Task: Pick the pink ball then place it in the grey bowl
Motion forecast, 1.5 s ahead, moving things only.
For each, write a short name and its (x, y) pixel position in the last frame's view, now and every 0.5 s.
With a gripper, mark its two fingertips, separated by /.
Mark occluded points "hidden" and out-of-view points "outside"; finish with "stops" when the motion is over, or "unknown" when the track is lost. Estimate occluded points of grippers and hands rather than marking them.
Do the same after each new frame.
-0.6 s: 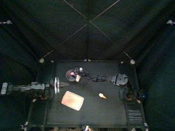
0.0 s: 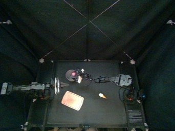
pink ball: (74, 74) (74, 78) stops
right gripper: (73, 72)/(72, 78) (86, 75)/(84, 82) (87, 78)/(86, 85) (89, 80)/(88, 88)

